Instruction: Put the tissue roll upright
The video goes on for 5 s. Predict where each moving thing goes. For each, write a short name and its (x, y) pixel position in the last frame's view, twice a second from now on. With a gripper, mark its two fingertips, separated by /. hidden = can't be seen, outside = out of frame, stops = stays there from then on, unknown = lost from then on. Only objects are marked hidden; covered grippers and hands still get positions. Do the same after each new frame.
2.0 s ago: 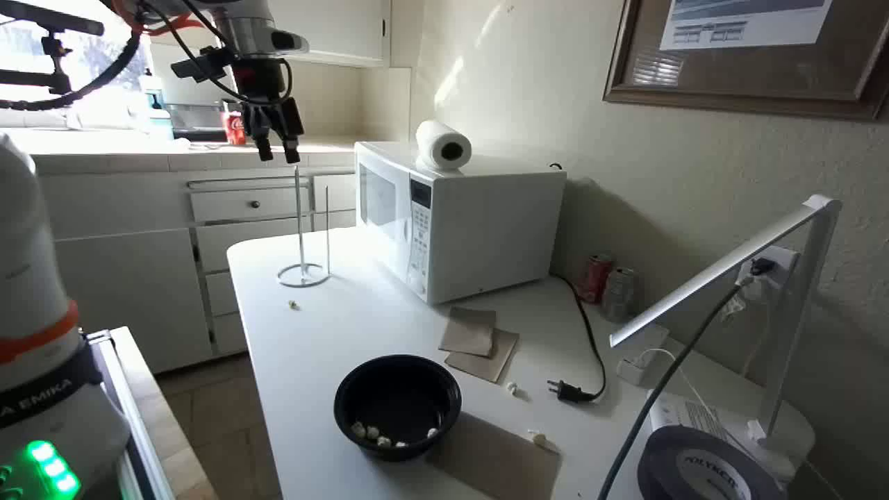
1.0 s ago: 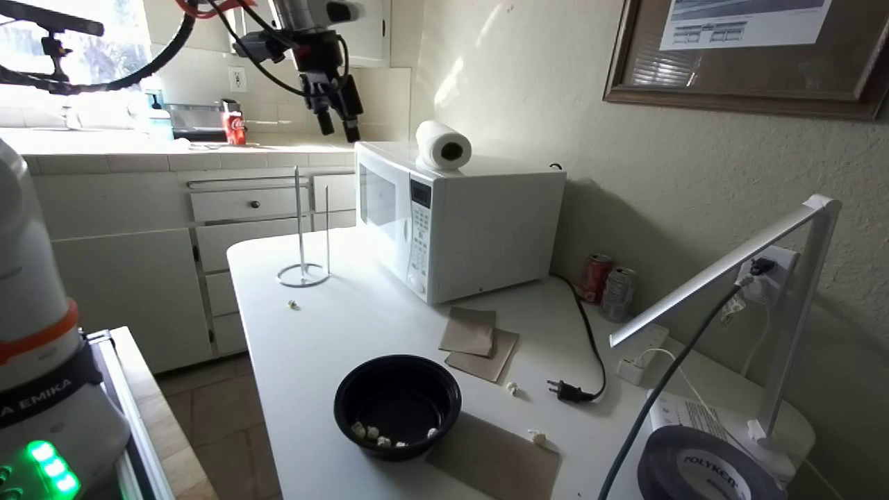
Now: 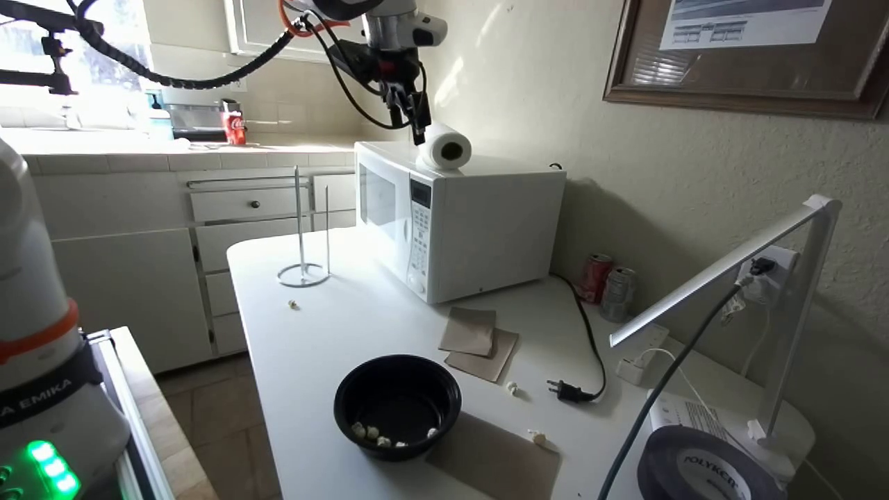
white paper towel roll: (442, 144) (442, 144) (442, 144) (442, 144) (442, 144) (443, 144) (443, 144) (447, 140) (450, 132) (451, 124) (451, 116)
gripper: (420, 144)/(398, 128) (425, 144)/(404, 126) (439, 146)/(424, 120) (444, 144)/(432, 113) (450, 154)/(438, 122) (451, 150)/(442, 124) (451, 144)/(448, 134) (455, 138)/(452, 130) (463, 119)/(459, 112) (465, 92)/(460, 88) (464, 74)/(458, 72)

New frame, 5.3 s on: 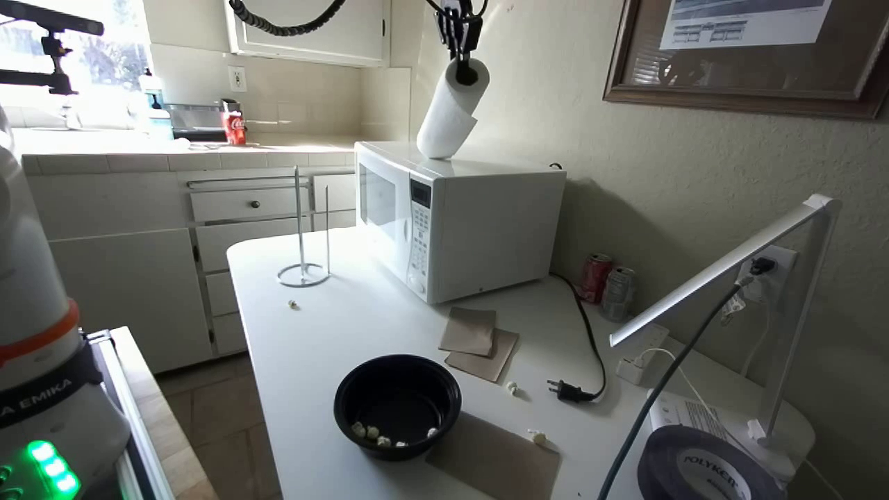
white paper towel roll: (451, 111) (454, 104) (456, 98) (464, 96) (469, 95) (465, 96) stops
gripper: (464, 74)/(458, 71) (458, 38)/(450, 38) (461, 28)/(452, 31) (476, 26)/(467, 30) (473, 22)/(463, 26) (469, 25)/(459, 29) (474, 24)/(454, 33) (483, 3)/(444, 21) outside/(443, 7) outside outside

